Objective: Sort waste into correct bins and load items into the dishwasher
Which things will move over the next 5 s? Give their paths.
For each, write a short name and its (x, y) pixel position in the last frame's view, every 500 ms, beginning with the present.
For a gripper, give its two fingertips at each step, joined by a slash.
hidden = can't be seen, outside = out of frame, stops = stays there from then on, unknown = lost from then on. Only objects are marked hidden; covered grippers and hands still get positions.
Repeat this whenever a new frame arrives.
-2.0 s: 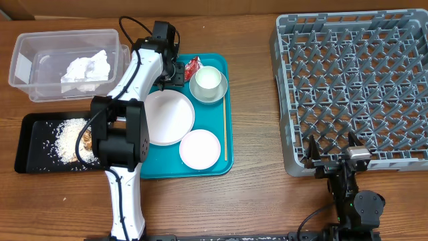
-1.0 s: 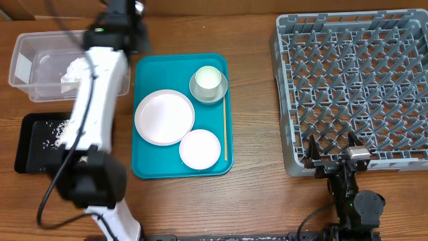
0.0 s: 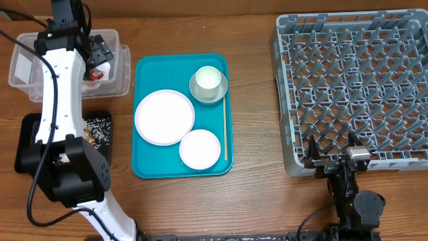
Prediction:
red snack wrapper: (90, 72) (73, 68) stops
robot's left gripper: (68, 73)/(99, 56) (38, 76)/(68, 45) (1, 122)/(26, 85) stops
robot's right gripper: (310, 135)/(346, 131) (310, 135)/(346, 131) (310, 135)/(346, 131) (308, 135)/(344, 130) (270, 215)/(282, 174) (288, 176)/(294, 148) (312, 170)/(316, 138) (274, 109)/(290, 97) (183, 164)/(209, 142) (171, 170)/(193, 151) (181, 161)/(196, 151)

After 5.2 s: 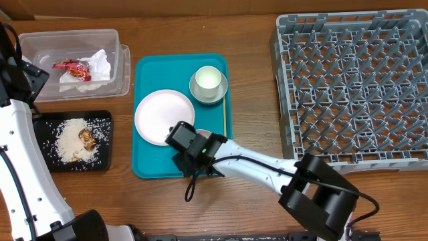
pink bowl: (200, 149) (201, 149) hidden hidden (344, 46) (346, 46) (348, 46) (349, 44) (353, 49) (360, 62) (360, 71)
robot's right gripper: (180, 164)/(194, 155) (184, 162)/(190, 159) (193, 135)/(193, 135) (302, 48)/(302, 48) (346, 39)/(346, 39) (349, 35)/(349, 35) (350, 35)/(350, 35) (350, 35)/(350, 35) (354, 37)/(354, 37) (388, 58)/(389, 60) (392, 32)/(394, 36)

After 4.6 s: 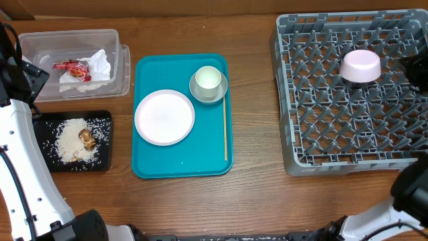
white cup: (208, 81) (208, 81) (208, 81) hidden hidden hidden hidden (318, 35) (325, 51) (312, 66) (305, 67)
robot's right gripper: (400, 58)/(401, 61) (371, 27)/(374, 33) (252, 41)/(270, 45) (204, 67)/(223, 64) (197, 86)/(214, 79) (200, 85)/(209, 81) (202, 85)/(202, 85) (269, 23)/(269, 23) (347, 41)/(347, 41) (318, 58)/(318, 58) (315, 59)/(315, 59)

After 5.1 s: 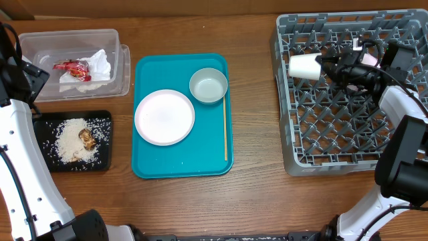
white cup: (305, 66) (309, 66) (314, 68) (317, 75) (317, 77) (320, 79) (322, 81) stops
robot's right gripper: (315, 59)/(315, 59) (322, 63)/(322, 63) (337, 71)/(337, 72) (360, 61)/(361, 62) (304, 57)/(304, 57) (318, 64)/(318, 64) (335, 58)/(335, 58) (237, 48)/(260, 48) (196, 93)/(216, 85) (195, 101)/(211, 92) (199, 106)/(213, 98)

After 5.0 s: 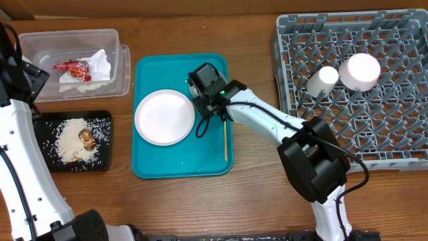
grey bowl: (209, 86) (218, 89) (209, 87) (208, 86) hidden hidden hidden hidden (408, 67) (396, 80) (393, 85)
robot's right gripper: (199, 106)/(213, 98) (208, 104)/(208, 104) (201, 73)/(206, 71) (203, 90)/(212, 85) (194, 106)/(205, 97) (196, 109)/(204, 102) (202, 100)/(202, 99) (280, 26)/(281, 26) (412, 49)/(412, 49) (401, 67)/(401, 67) (398, 71)/(398, 73)

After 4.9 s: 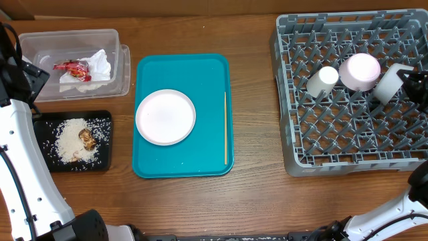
grey bowl: (393, 83) (397, 91) (401, 95) (404, 102) (406, 108) (408, 112) (408, 112) (408, 112) (406, 118) stops
robot's right gripper: (398, 71)/(398, 72) (405, 78)/(405, 80) (418, 86)/(419, 91) outside outside (423, 97)/(423, 98) (423, 101)/(423, 101) (417, 104)/(418, 104) (426, 113)/(426, 113) (328, 34)/(345, 46) (206, 111)/(226, 111)

